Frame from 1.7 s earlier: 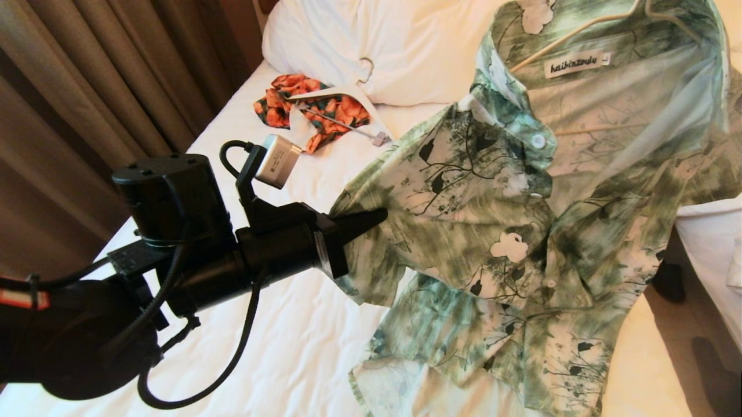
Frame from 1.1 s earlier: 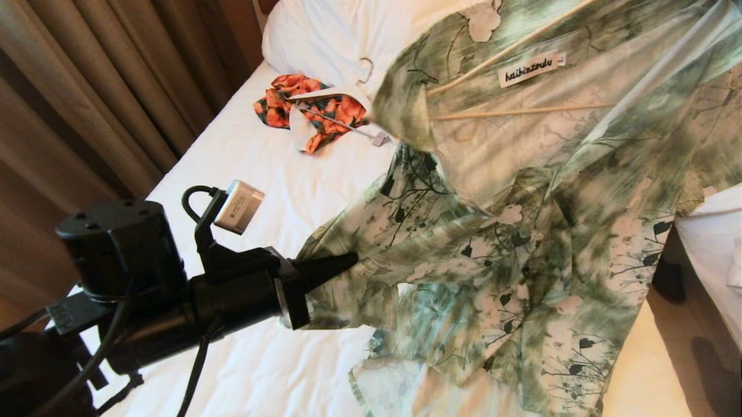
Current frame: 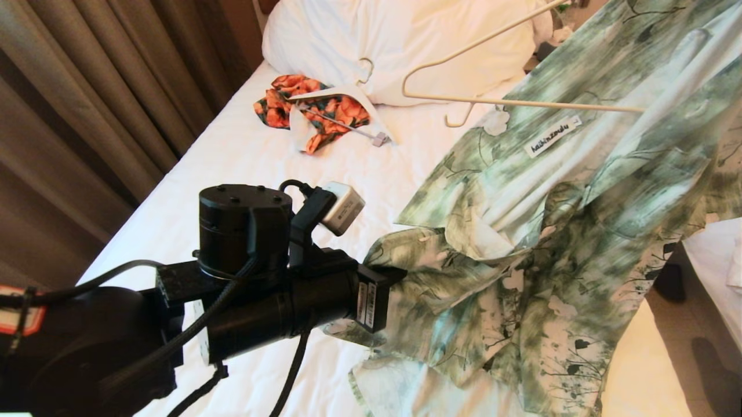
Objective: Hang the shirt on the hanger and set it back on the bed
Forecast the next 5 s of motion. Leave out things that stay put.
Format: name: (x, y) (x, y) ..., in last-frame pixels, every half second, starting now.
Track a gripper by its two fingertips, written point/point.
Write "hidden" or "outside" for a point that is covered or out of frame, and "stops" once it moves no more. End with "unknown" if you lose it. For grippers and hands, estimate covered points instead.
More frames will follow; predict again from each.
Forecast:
green floral shirt: (554, 229) (559, 232) (570, 243) (582, 255) (570, 269) (541, 306) (519, 332) stops
cream wire hanger: (574, 51) (583, 50) (590, 46) (584, 47) (566, 62) (547, 84) (532, 100) (536, 103) (552, 110) (569, 116) (577, 122)
robot's left gripper: (403, 270)/(404, 271) (361, 271)/(362, 271) (343, 251)/(374, 267) (325, 216)/(379, 237) (340, 197)/(406, 216) (390, 196)/(462, 208) (424, 207)/(471, 216) (409, 230)/(411, 230) (305, 242)/(306, 243) (174, 244)/(176, 244) (25, 272)/(27, 272)

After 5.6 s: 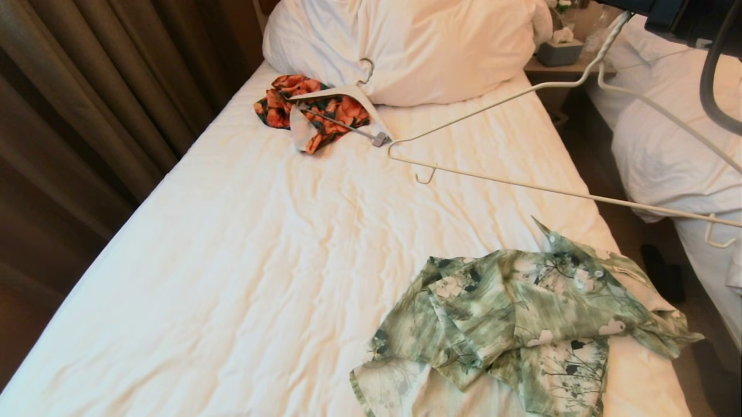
cream wire hanger: (588, 129) (598, 143) (611, 147) (615, 148) (625, 149) (646, 151) (609, 168) (534, 205) (484, 247) (473, 264) (472, 264)
robot's left gripper: outside outside (26, 410)/(27, 410) outside outside outside stops
robot's right gripper: outside (580, 7)/(582, 8) (593, 7)/(595, 8) (594, 14)/(596, 15) outside/(609, 1) (627, 17)/(629, 17) (595, 37)/(597, 36) (510, 105)/(512, 105) (458, 151)/(467, 153) (433, 187)/(459, 192) (441, 210)/(452, 212)

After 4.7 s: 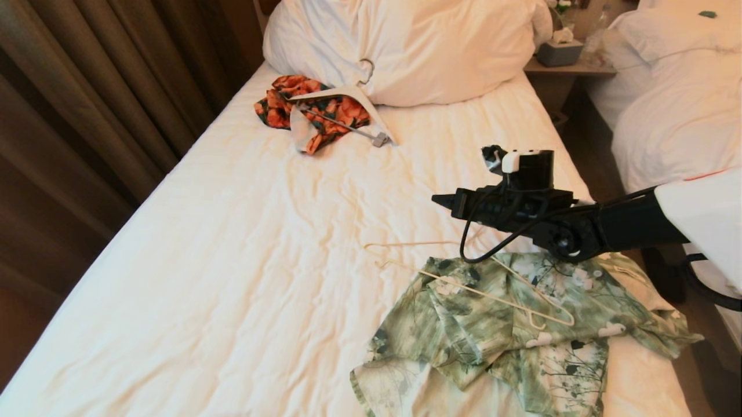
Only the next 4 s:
robot's right gripper: (433, 198)/(459, 204) (453, 223)/(454, 223) (514, 226)/(515, 226) (621, 223)/(622, 223) outside outside outside outside outside

